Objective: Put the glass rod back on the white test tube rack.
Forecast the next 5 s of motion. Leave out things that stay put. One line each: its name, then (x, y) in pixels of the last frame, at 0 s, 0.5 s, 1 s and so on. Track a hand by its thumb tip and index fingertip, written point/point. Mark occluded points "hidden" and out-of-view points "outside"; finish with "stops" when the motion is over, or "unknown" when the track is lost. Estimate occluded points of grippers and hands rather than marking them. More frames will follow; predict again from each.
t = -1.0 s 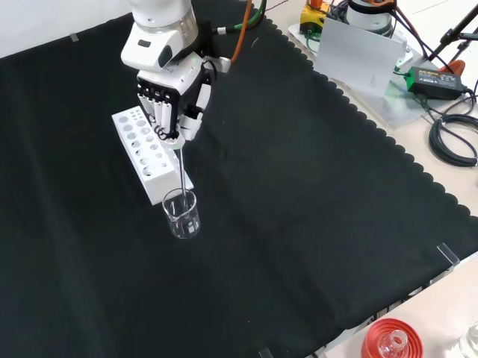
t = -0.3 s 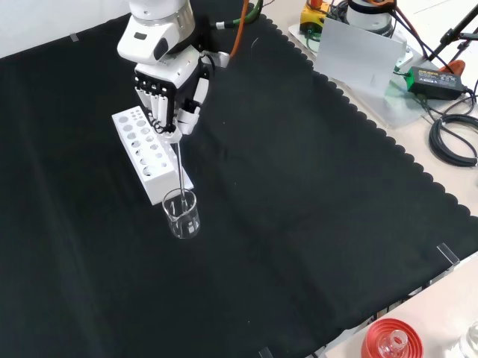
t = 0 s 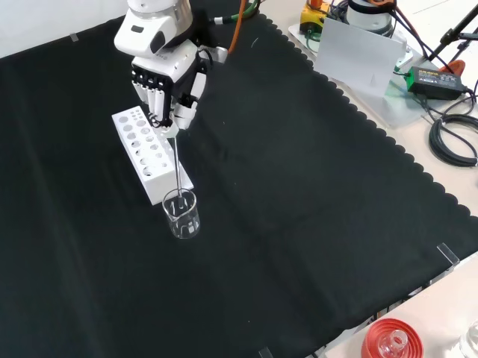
glass rod: (177, 165) (171, 147) (167, 122) (163, 102) (157, 84) (148, 72) (146, 73) (144, 81) (144, 87) (143, 91) (144, 97)
white and black robot hand: (181, 125)/(171, 133) (176, 105)/(165, 113) (174, 76)/(161, 83) (170, 57)/(157, 63) (163, 42)/(150, 46) (155, 33)/(140, 37) (151, 34)/(137, 38) (149, 43)/(135, 48) (148, 48)/(134, 52) (147, 52)/(134, 57) (146, 59)/(134, 64)

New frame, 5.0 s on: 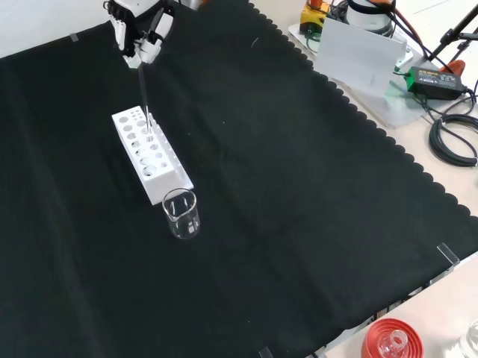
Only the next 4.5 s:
glass rod: (144, 97) (144, 106) (143, 116) (143, 118) (143, 121) (143, 123) stops
white and black robot hand: (146, 59)/(134, 64) (145, 70)/(134, 76) (144, 81)/(133, 87) (143, 84)/(131, 91) (141, 88)/(130, 94) (140, 90)/(128, 97) (140, 88)/(125, 92) (142, 86)/(111, 94) (141, 74)/(114, 81) (139, 62)/(116, 68)

